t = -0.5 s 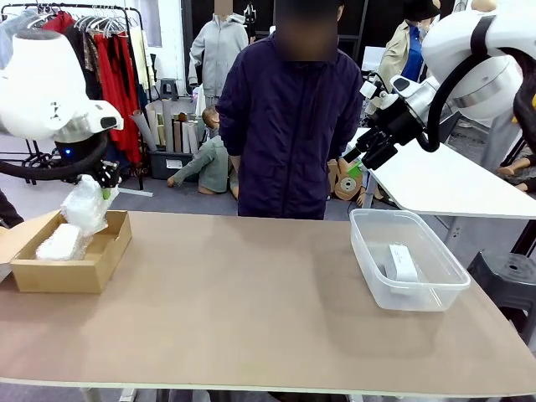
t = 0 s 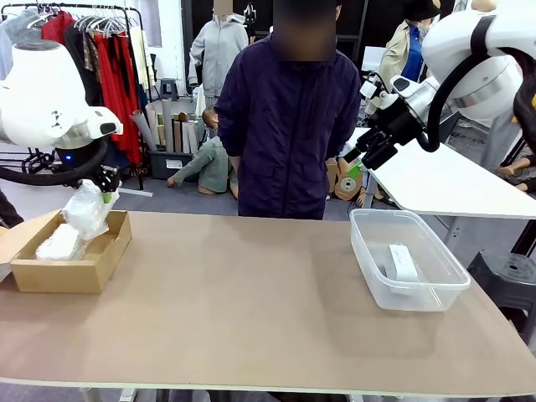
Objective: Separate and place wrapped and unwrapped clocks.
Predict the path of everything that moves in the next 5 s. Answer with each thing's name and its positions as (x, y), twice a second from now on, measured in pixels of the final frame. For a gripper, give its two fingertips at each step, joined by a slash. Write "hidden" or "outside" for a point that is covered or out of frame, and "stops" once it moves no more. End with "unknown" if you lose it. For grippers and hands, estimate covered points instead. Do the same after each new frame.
bubble-wrapped clock: (88, 210) (88, 218) (87, 226) (88, 233) (89, 239) (90, 243) (91, 244) (95, 242) stops
robot's left gripper: (106, 200)/(86, 197) (102, 205)/(82, 201) (98, 214)/(79, 210) (105, 225)/(87, 222) (108, 235)/(90, 232) (108, 242)/(90, 239) (110, 242)/(86, 239) (117, 229)/(84, 226) (118, 224)/(85, 220) (117, 227)/(85, 223) (105, 236)/(84, 228)

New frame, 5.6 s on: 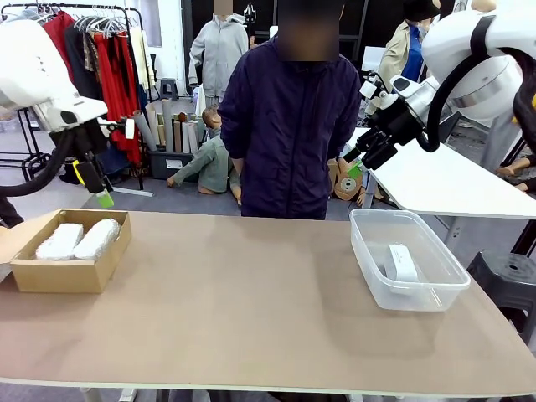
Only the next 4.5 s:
robot's left gripper: (106, 208)/(107, 194) (97, 190)/(112, 174) (99, 167)/(118, 151) (112, 153)/(128, 138) (116, 149)/(130, 134) stops

